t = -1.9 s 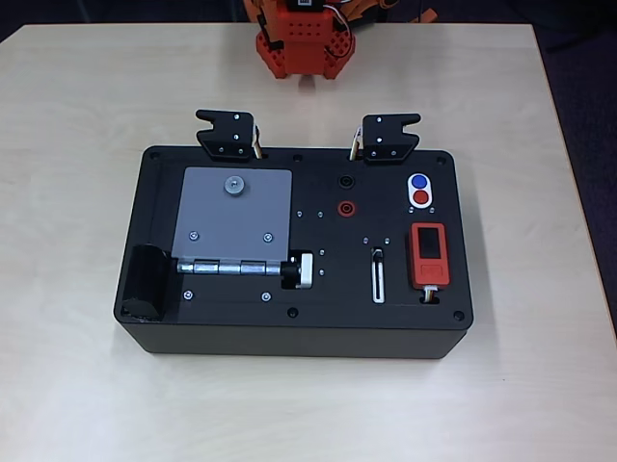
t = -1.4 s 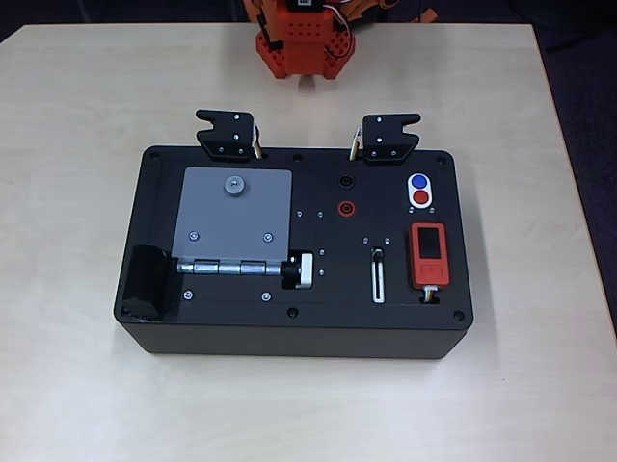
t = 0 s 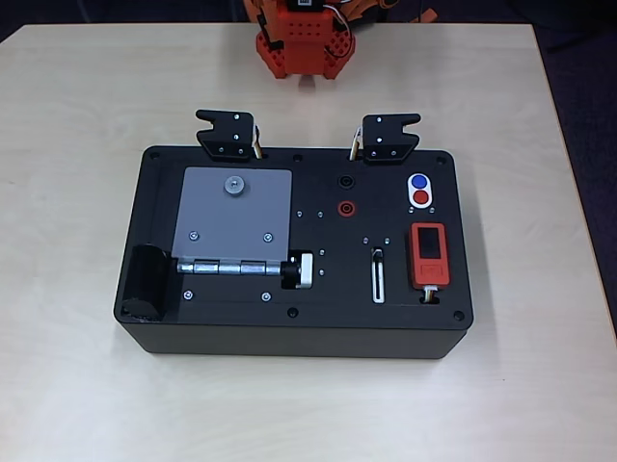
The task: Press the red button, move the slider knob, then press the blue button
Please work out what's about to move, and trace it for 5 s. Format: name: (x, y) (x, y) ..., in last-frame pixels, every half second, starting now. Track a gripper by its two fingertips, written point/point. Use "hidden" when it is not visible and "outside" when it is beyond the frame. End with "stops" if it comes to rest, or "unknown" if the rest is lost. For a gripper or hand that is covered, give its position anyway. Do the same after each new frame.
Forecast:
gripper: outside outside outside outside outside (380, 82)/(380, 82) (396, 132)/(364, 139) (411, 136)/(318, 164) (419, 158)/(390, 164) (435, 126)/(280, 164) (422, 149)/(279, 179)

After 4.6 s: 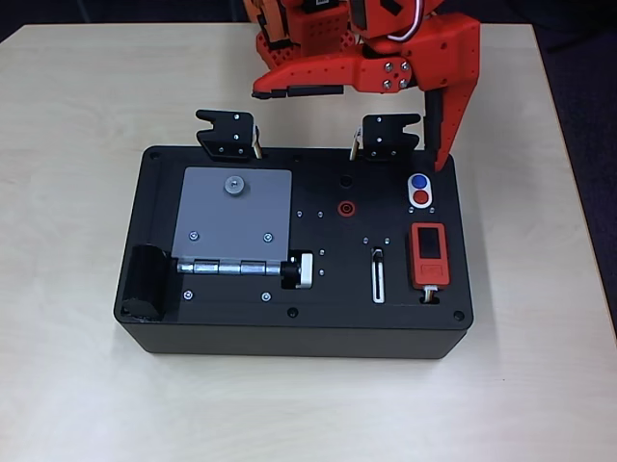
gripper: (432, 131)/(280, 166) (426, 150)/(283, 181) (421, 164)/(278, 194) (425, 166)/(283, 197) (423, 163)/(283, 193) (423, 163)/(284, 194) (424, 163)/(285, 197) (432, 156)/(284, 197) (411, 193)/(313, 214) (400, 210)/(400, 210) (393, 219)/(393, 219)

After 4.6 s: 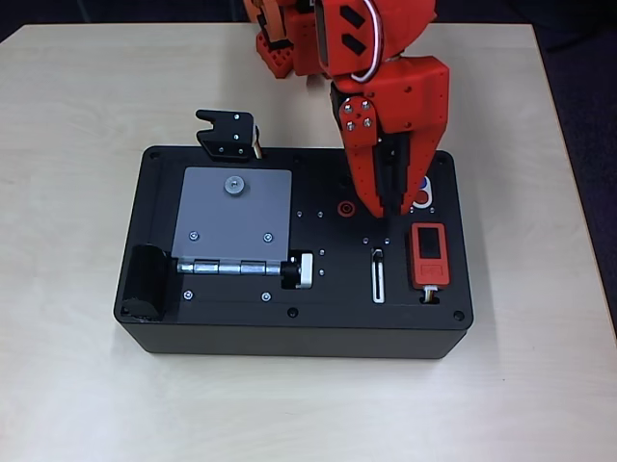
black slider knob: (378, 255) (378, 255) (378, 255) (378, 255) (378, 256) (379, 262) (379, 274) (379, 286) (380, 291) stops
gripper: (399, 210)/(399, 210) (394, 219)/(394, 219) (391, 224)/(391, 224) (382, 231)/(382, 231) (380, 241)/(380, 241) (384, 248)/(384, 248) (383, 261)/(383, 261) (385, 271)/(385, 271) (387, 282)/(387, 282) (388, 268)/(388, 268) (393, 232)/(393, 232)

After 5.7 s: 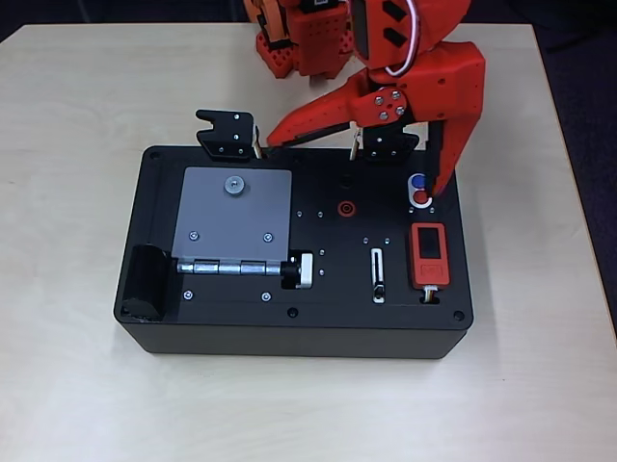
gripper: (432, 171)/(290, 184) (440, 148)/(288, 158) (427, 137)/(282, 142) (425, 140)/(283, 147) (426, 142)/(283, 150) (427, 142)/(285, 152) (424, 145)/(284, 153) (422, 147)/(283, 157) (423, 150)/(284, 160) stops

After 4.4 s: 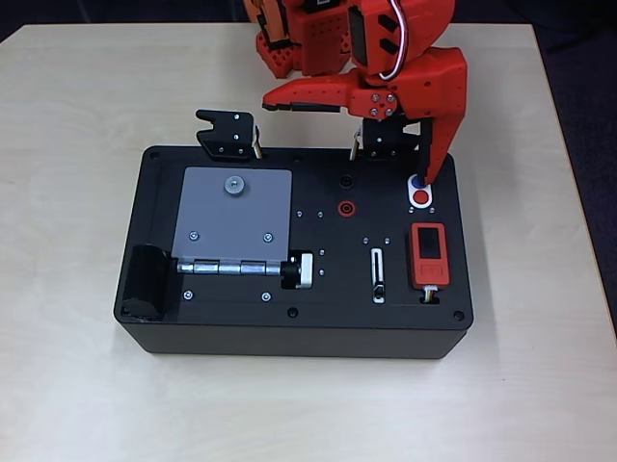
gripper: (423, 151)/(284, 162) (423, 151)/(285, 163) (424, 151)/(286, 163) (422, 150)/(285, 162) (422, 145)/(283, 160) (429, 149)/(295, 167) (427, 167)/(394, 171) (435, 123)/(435, 123) (379, 95)/(376, 96) (326, 113)/(325, 113) (310, 133)/(310, 133)

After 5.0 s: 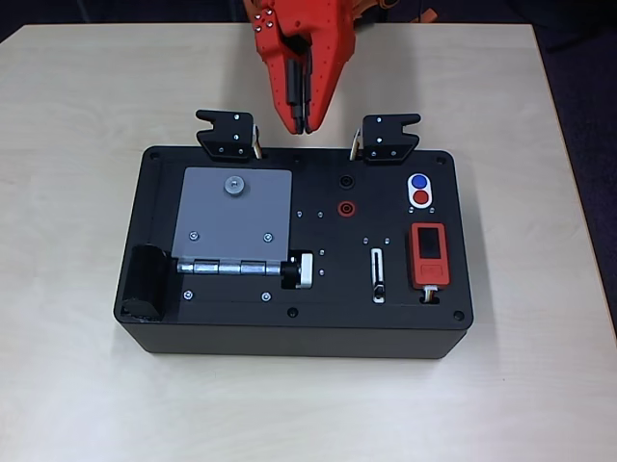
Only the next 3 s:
gripper: (310, 133)/(310, 133) (320, 130)/(320, 130) (343, 47)/(343, 47) outside outside outside outside

